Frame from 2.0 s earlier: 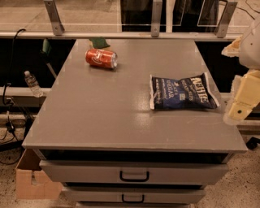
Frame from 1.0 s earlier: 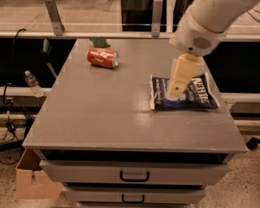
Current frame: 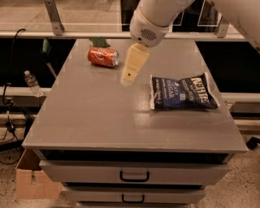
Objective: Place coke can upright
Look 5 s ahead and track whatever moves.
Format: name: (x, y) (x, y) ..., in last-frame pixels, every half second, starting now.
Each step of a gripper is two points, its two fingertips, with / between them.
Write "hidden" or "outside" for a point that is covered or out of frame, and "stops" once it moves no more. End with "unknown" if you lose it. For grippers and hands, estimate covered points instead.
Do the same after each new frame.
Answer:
red coke can: (103, 57) (103, 58) (103, 58) (103, 58) (104, 57) (104, 57) (100, 59) (100, 59) (101, 54) (103, 46) (106, 39)
robot gripper: (125, 83)/(134, 38) (107, 69)/(120, 34) (93, 63)/(109, 32) (84, 62)/(103, 34) (83, 65)/(102, 39) (85, 69)/(104, 44) (89, 71)/(104, 53) (90, 69)/(103, 54) (93, 62)/(103, 49) (92, 54)/(102, 41) (92, 46)/(102, 35)

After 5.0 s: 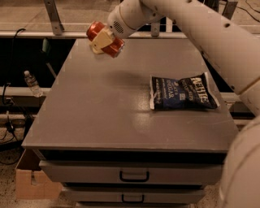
red coke can: (106, 39) (99, 40) (93, 40) (87, 46) (83, 54) (84, 61) (85, 65) (74, 64) (63, 70) (65, 76) (71, 79)
robot gripper: (92, 46)/(102, 35) (86, 45)/(95, 33) (80, 46)/(89, 33) (73, 51)/(82, 38) (68, 58)/(78, 44) (70, 66)/(79, 51) (71, 70)/(80, 55) (59, 69)/(69, 54) (47, 75)/(58, 60) (49, 80)/(60, 65) (56, 84)/(67, 69)

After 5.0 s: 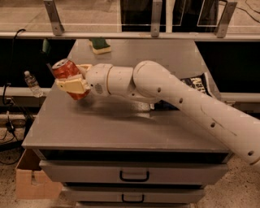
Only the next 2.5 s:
red coke can: (71, 79) (77, 82) (81, 84) (84, 86) stops
robot gripper: (56, 84)/(67, 69) (62, 87)/(73, 71) (63, 93)/(79, 70) (65, 101)/(91, 67) (76, 99)/(107, 60) (85, 94)/(116, 54)

